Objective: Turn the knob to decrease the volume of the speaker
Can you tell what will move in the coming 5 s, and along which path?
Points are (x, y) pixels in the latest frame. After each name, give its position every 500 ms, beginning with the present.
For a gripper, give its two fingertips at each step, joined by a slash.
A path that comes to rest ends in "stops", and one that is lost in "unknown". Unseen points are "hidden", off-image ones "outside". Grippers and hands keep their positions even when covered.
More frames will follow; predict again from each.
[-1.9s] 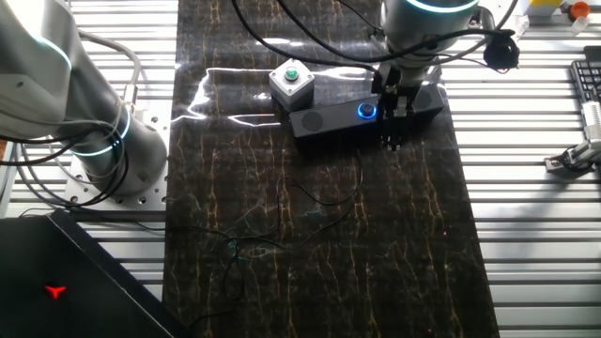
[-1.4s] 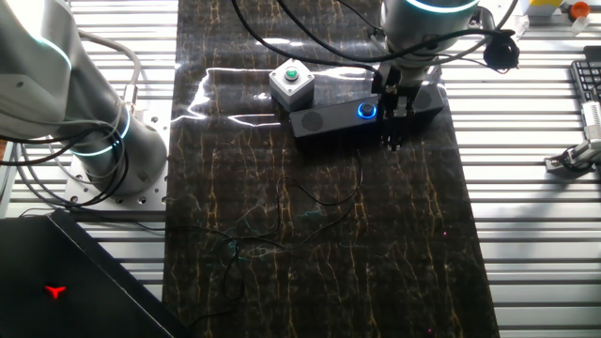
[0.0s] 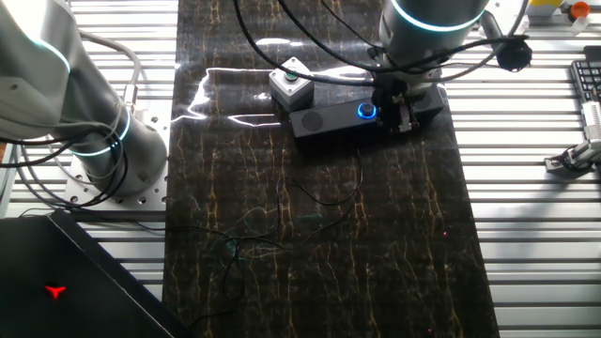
gripper: (382, 119)/(383, 123) (381, 115)/(381, 115) (384, 110)/(384, 110) (386, 109)/(386, 109) (386, 108)/(386, 108) (386, 109)/(386, 109) (379, 98)/(379, 98) (373, 97)/(373, 97) (367, 101)/(367, 101) (363, 102)/(372, 105) (366, 104)/(375, 106)

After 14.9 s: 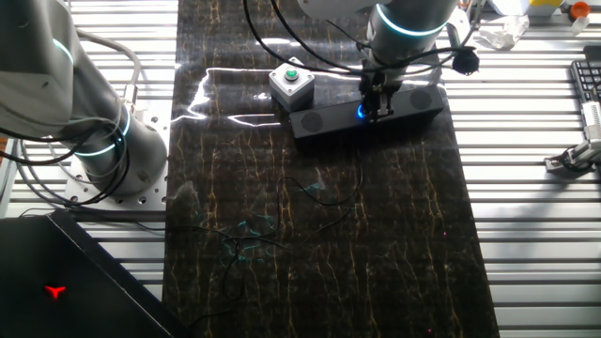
gripper: (366, 105)/(368, 115) (365, 105)/(369, 115) (364, 106)/(370, 115) (363, 107)/(371, 114) (362, 108)/(372, 113) (361, 109)/(372, 111) (361, 109)/(372, 111) (361, 110)/(372, 111) (361, 110)/(372, 111) (357, 106)/(380, 109) (357, 87)/(385, 98)

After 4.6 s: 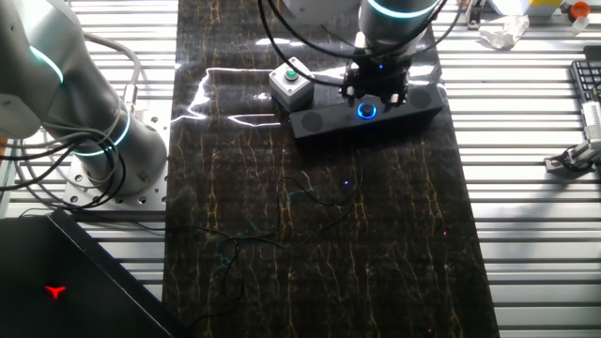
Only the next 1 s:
gripper: (357, 104)/(380, 108) (357, 84)/(384, 96) (361, 70)/(371, 82)

